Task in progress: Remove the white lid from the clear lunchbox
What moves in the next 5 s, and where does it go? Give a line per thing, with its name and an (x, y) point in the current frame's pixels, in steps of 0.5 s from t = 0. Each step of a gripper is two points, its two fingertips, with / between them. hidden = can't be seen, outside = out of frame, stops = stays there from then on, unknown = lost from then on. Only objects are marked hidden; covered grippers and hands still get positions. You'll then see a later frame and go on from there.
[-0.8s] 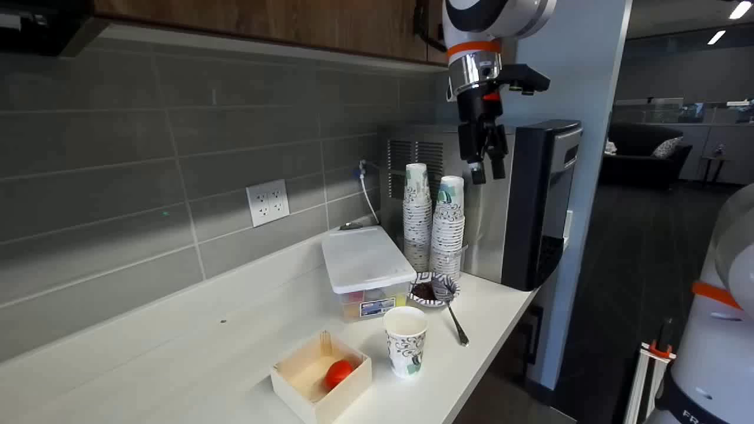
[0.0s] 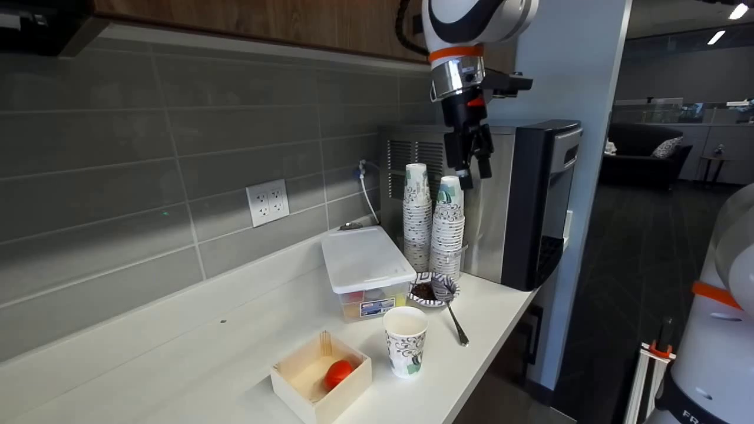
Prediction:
gripper: (486, 178)/(469, 189) (442, 191)/(430, 213) (413, 220)/(411, 242) (397, 249)/(405, 269) (387, 265)/(398, 285) (382, 266)/(394, 287) (381, 267)/(391, 289) (381, 268)/(390, 290) (382, 274)/(386, 287) (381, 277)/(384, 287) (375, 265)/(378, 276)

